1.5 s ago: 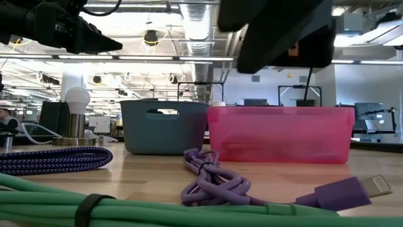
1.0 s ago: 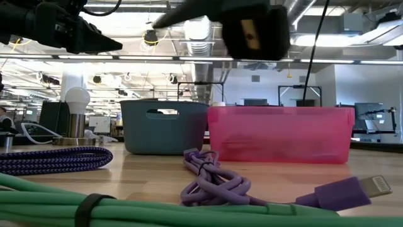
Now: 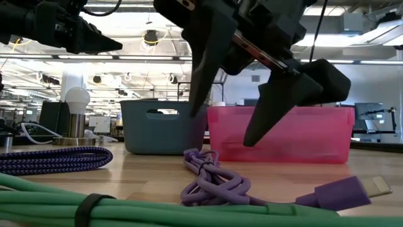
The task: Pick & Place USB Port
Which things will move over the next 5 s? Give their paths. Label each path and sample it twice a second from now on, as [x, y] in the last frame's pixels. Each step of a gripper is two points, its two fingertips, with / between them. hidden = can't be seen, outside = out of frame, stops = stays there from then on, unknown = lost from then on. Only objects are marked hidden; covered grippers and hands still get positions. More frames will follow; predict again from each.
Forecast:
light purple USB cable: [242, 184] [244, 183] [245, 181] [239, 179] [222, 177] [210, 157] [198, 84] [199, 54] [209, 82] [221, 105] [228, 111]
pink plastic bin: [280, 134] [279, 134] [277, 134] [270, 134] [255, 134] [247, 134] [244, 134] stops
grey-blue basket: [164, 127] [164, 127] [164, 127] [159, 127] [144, 127] [139, 127] stops
robot's right gripper: [195, 105]/[243, 133] [184, 118]/[231, 150] [178, 128]/[213, 154] [173, 172]/[190, 184] [159, 167]/[160, 168] [153, 142]/[153, 142] [166, 44]/[166, 44] [176, 18]/[176, 18] [193, 64]/[193, 64] [209, 84]/[209, 84] [220, 94]/[220, 94]

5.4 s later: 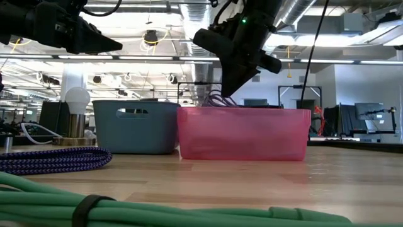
robot's left gripper: [120, 46]/[120, 46] [120, 46]/[120, 46] [120, 46]/[120, 46] [121, 42]/[121, 42] [123, 49]/[122, 49] [126, 62]/[126, 62] [127, 62]/[127, 62] [127, 62]/[127, 62] [128, 60]/[128, 60] [134, 38]/[134, 38] [135, 32]/[135, 31]
robot's right gripper: [224, 95]/[225, 96] [223, 96]/[226, 97] [233, 75]/[237, 76] [270, 36]/[272, 36] [277, 32]/[275, 34] [279, 35]/[276, 38] [259, 55]/[257, 57] [241, 23]/[240, 26] [239, 19]/[239, 22] [239, 19]/[238, 22] [238, 27]/[237, 29]

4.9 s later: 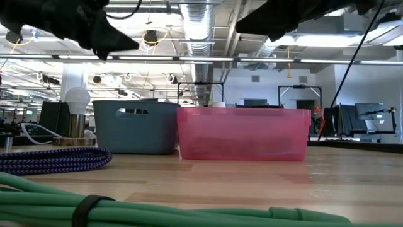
robot's left gripper: [136, 43]/[136, 43] [122, 28]/[122, 28] outside [120, 44]/[120, 44] [91, 98]/[91, 98] [108, 42]/[108, 42] [100, 51]/[100, 51] [30, 78]/[30, 78] [43, 100]/[46, 93] [44, 141]/[51, 131] [37, 158]/[42, 151]
robot's right gripper: [237, 25]/[236, 27] [263, 21]/[262, 22] [275, 20]/[275, 21] [275, 26]/[275, 26] [273, 29]/[273, 30] [273, 33]/[273, 33] [273, 33]/[273, 34] stops

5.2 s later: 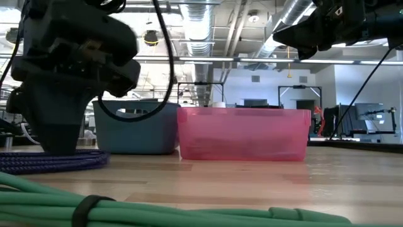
dark purple braided cable: [49, 161] [66, 84] [146, 23] [151, 68] hidden hidden hidden hidden hidden hidden hidden
robot's left gripper: [39, 156]/[40, 155] [117, 66]/[118, 64] outside [170, 49]/[170, 49] [158, 90]/[159, 90] [151, 106]/[152, 105] [150, 107]/[154, 105] [174, 64]/[176, 59] [174, 6]/outside [177, 21]/[176, 16] [159, 50]/[156, 43]

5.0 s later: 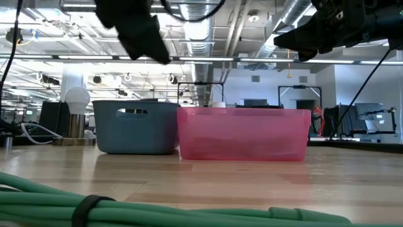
green cable: [144, 212] [144, 212] [144, 212] [144, 212] [144, 212] [144, 212] [144, 212] [154, 210] [172, 207] [191, 137] [215, 10]
robot's left gripper: [159, 50]/[156, 43] outside outside [26, 41]/outside outside [27, 63]/outside [46, 82]/outside outside outside outside outside
robot's right gripper: [274, 40]/[273, 41] [272, 43]/[272, 43] [271, 49]/[271, 49] stops

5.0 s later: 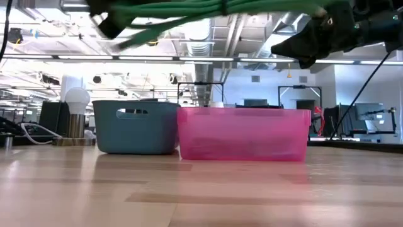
green cable: [215, 10] [238, 64] [224, 96] hidden hidden hidden hidden hidden hidden hidden hidden
robot's left gripper: outside [213, 53]/[213, 53] [206, 88]/[206, 88] [199, 99]/[200, 98] [201, 85]/[205, 84] outside outside [117, 4]/[116, 1] outside outside outside
robot's right gripper: [271, 49]/[271, 49] [272, 52]/[272, 53] [271, 52]/[271, 52] [270, 54]/[270, 55] [269, 51]/[269, 51] [272, 39]/[272, 39] [271, 43]/[271, 43] [279, 36]/[279, 36] [281, 43]/[281, 43] [289, 40]/[289, 40] [313, 20]/[312, 20]

